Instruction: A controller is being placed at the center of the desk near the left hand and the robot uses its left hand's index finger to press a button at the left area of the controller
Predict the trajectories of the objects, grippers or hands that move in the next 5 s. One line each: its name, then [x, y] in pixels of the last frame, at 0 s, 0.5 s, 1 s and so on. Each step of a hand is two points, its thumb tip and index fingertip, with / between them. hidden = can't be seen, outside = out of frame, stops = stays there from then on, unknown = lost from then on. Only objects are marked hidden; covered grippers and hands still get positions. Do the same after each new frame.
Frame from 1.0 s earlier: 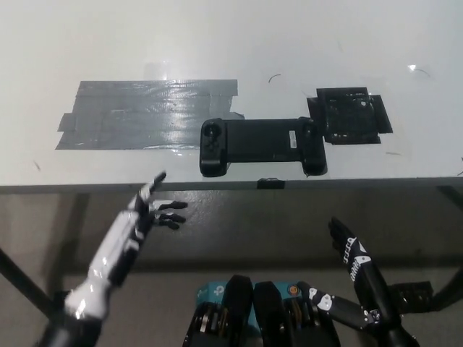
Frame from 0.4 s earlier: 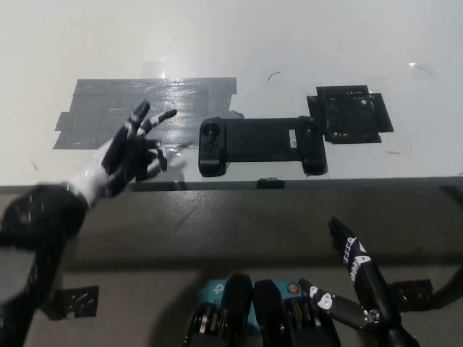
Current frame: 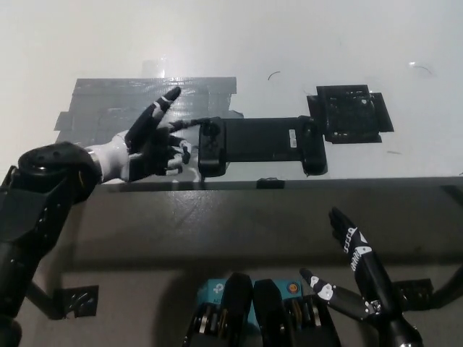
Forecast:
left hand: [178, 90]/[208, 120] [193, 117]/[210, 153] [177, 98]/[205, 136] [177, 98]/[205, 136] [183, 104]/[208, 142] [186, 104]/[211, 142] [189, 106]/[213, 142] [205, 115]/[217, 144] [212, 124]/[222, 148] [210, 143]/[235, 164] [171, 183]/[213, 184]
right hand: [303, 271]/[334, 210] [305, 265]/[335, 202] [305, 259]/[333, 197] [304, 256]/[330, 195] [303, 254]/[328, 194] [303, 251]/[328, 192] [301, 248]/[326, 188] [300, 247]/[324, 188] [300, 248]/[324, 188] [301, 249]/[324, 190] [302, 255]/[325, 196]

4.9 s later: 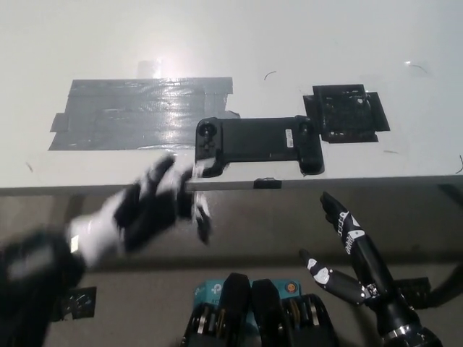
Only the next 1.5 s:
left hand: [171, 158]/[213, 163] [169, 259]/[208, 250] [162, 271]/[189, 251] [154, 260]/[174, 236]
right hand: [302, 252]/[325, 194] [304, 267]/[326, 207] [303, 278]/[327, 220] [302, 276]/[325, 218]

